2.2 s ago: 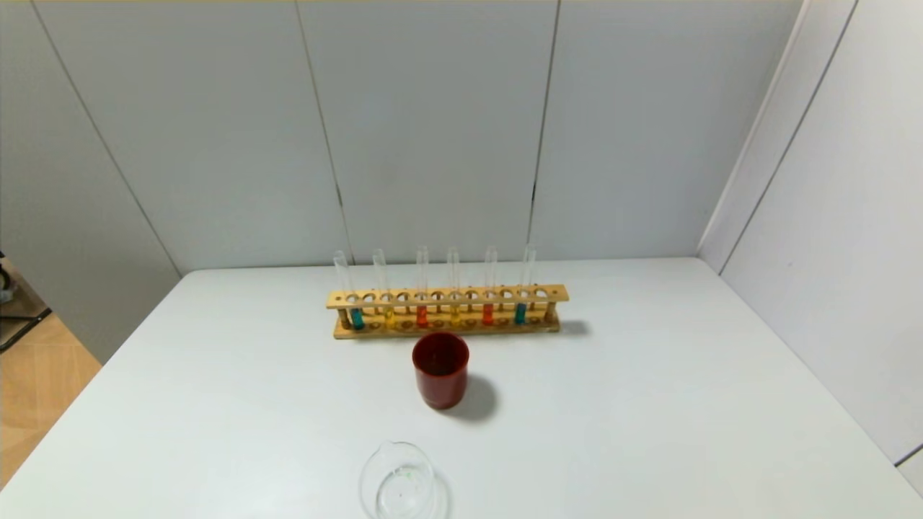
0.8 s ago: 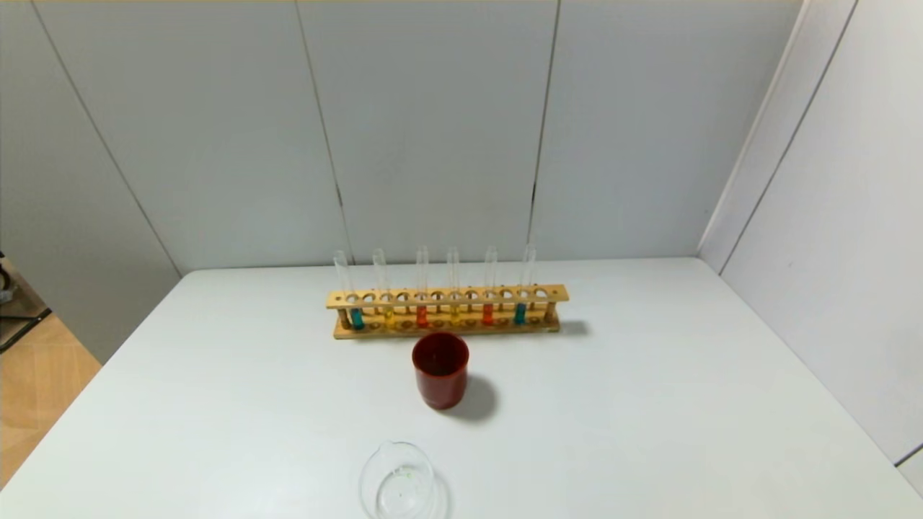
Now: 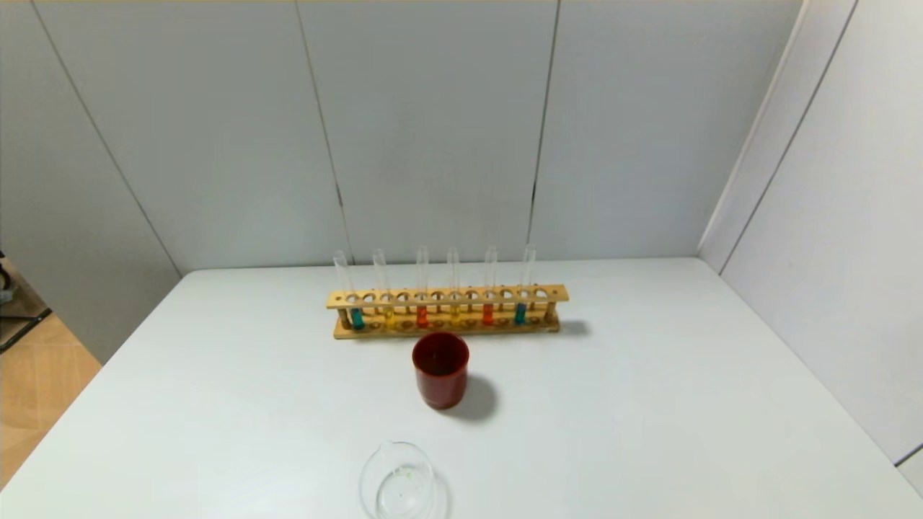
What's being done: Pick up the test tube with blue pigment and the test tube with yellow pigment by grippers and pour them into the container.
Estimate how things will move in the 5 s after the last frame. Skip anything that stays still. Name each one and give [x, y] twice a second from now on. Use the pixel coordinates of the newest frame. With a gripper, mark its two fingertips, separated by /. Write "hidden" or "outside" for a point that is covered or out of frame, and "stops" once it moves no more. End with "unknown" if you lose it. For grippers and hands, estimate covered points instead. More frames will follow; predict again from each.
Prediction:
robot's left gripper: outside [37, 144]/[118, 154] [191, 208]/[254, 215] [245, 228]/[290, 245] [259, 253]/[296, 268] [285, 262]/[322, 277] [314, 272]/[350, 290] [323, 277]/[357, 295] [327, 272]/[361, 288] [330, 267]/[363, 282] [337, 270]/[360, 280]

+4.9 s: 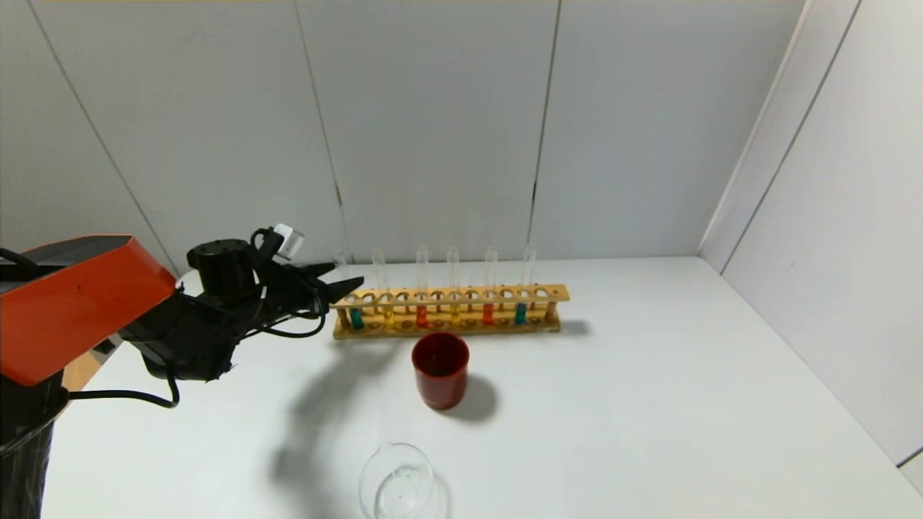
test tube with blue pigment: [349, 290] [349, 289] [346, 280] [300, 270] [254, 261] [208, 259] [167, 362] [194, 402] [236, 403] [271, 403] [286, 409]
robot's left gripper: [335, 269]/[362, 281] [349, 274]/[354, 276] [349, 266]/[354, 269] [336, 220]/[342, 223] [285, 176]/[293, 179] [210, 244]/[219, 249] [177, 328]/[187, 336] [213, 385]/[221, 398] [257, 386]/[263, 400] [286, 393]/[290, 407] [304, 391]/[307, 405]

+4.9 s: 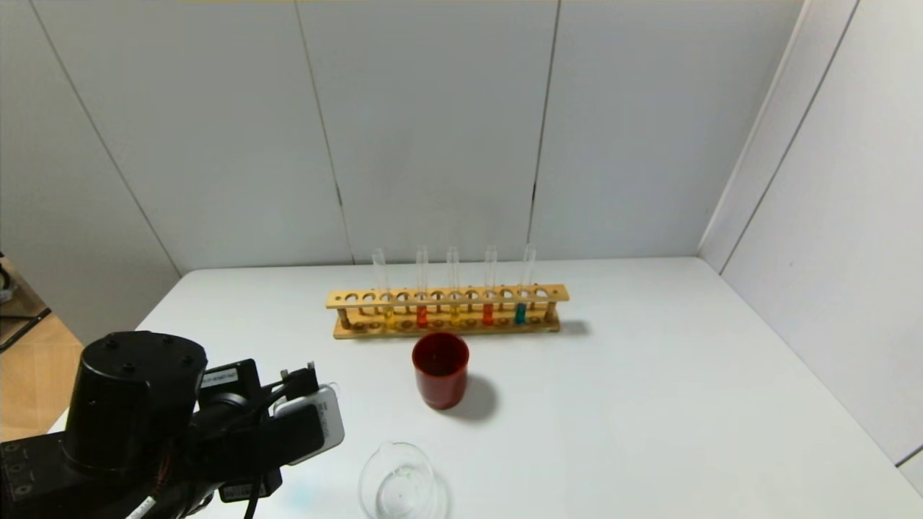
test tube with blue pigment: [283, 404] [296, 423] [300, 432] [301, 442] [312, 432] [318, 434] [317, 437] [320, 436] stops
robot's left gripper: [298, 390]/[301, 403] [320, 410]/[321, 424] [322, 430]/[321, 444] [327, 437]/[325, 451] [336, 428]/[333, 441] stops

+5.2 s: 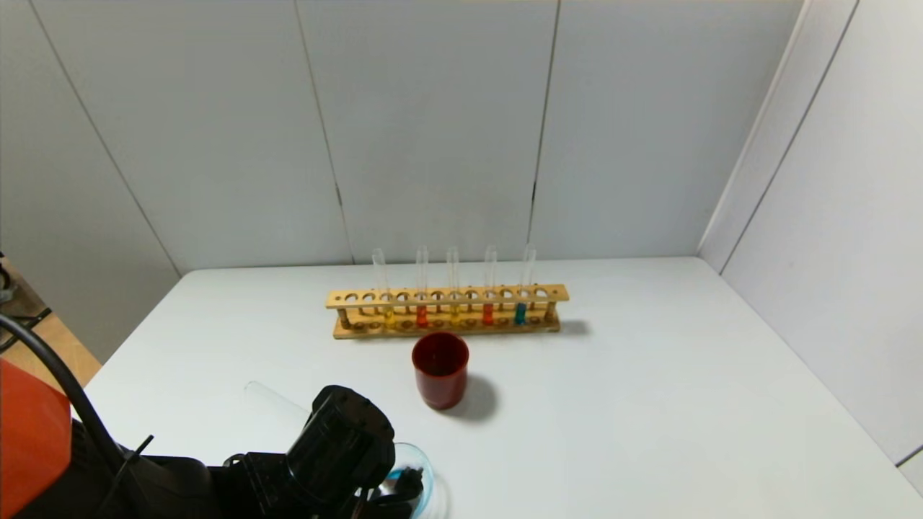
test tube with blue pigment: [320, 428] [322, 424] hidden hidden hidden hidden [363, 280] [393, 277] [435, 294] [452, 314] [455, 329]
robot's left gripper: [339, 426]/[334, 438] [340, 419]/[334, 430] [342, 417]/[337, 429] [342, 400]/[339, 412] [359, 357]/[365, 368] [334, 337]/[346, 344] [347, 271]/[359, 275] [401, 258]/[412, 260] [440, 277]/[450, 280] [457, 298]/[467, 301] [465, 314]/[475, 318]

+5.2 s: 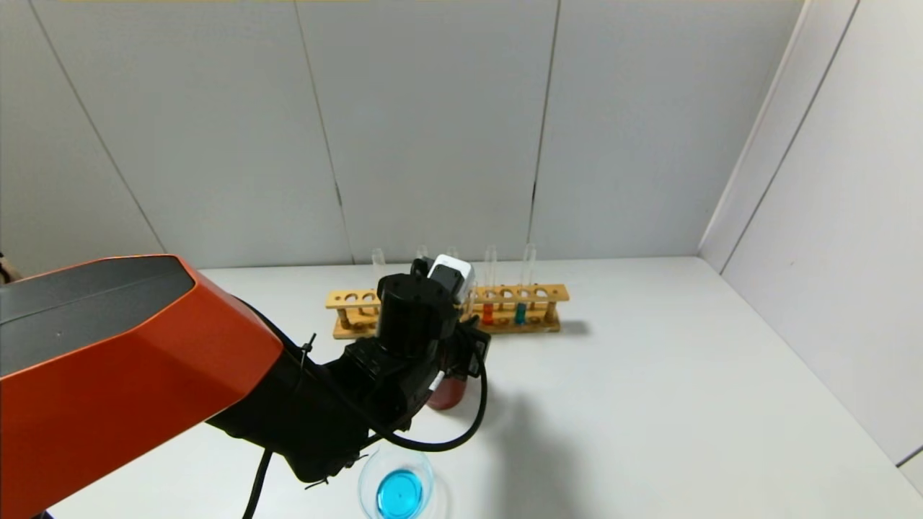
robot's left gripper: [466, 316]/[476, 320] [454, 311]/[486, 323] [425, 285]/[491, 309] [310, 258]/[385, 283] [230, 288]/[316, 294] [247, 259]/[328, 258] [305, 257]/[372, 261] [324, 272]/[386, 277] [336, 273]/[395, 278] [345, 275]/[401, 279] [348, 274]/[402, 278]

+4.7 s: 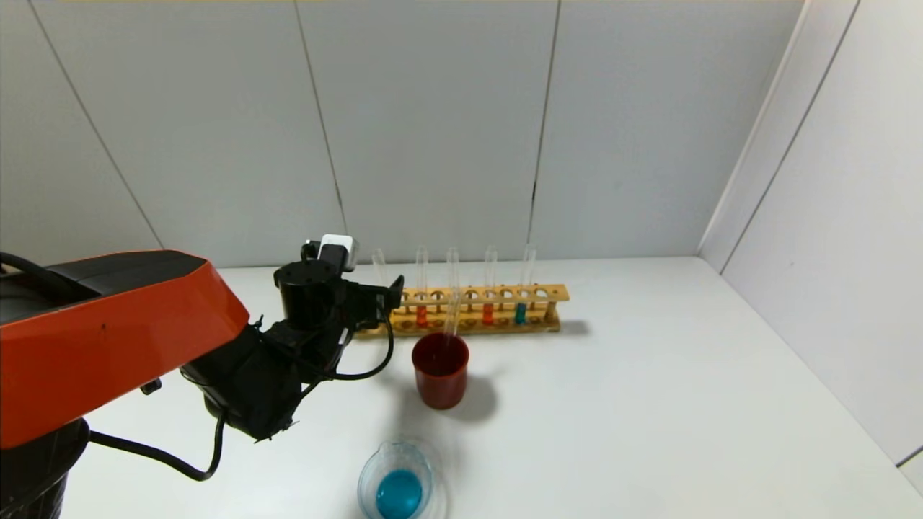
test tube with yellow pigment: [385, 288] [385, 288] [385, 288] [385, 288] [385, 288] [385, 288] [385, 288] [383, 288] [380, 281] [362, 242] [342, 203]
robot's left gripper: [345, 275]/[401, 280] [349, 273]/[403, 277] [348, 270]/[401, 274] [347, 270]/[401, 273] [360, 269]/[414, 275] [354, 268]/[408, 273] [356, 269]/[397, 272] [374, 271]/[382, 271] [372, 264]/[381, 266] [363, 224]/[373, 225] [339, 174]/[350, 176]

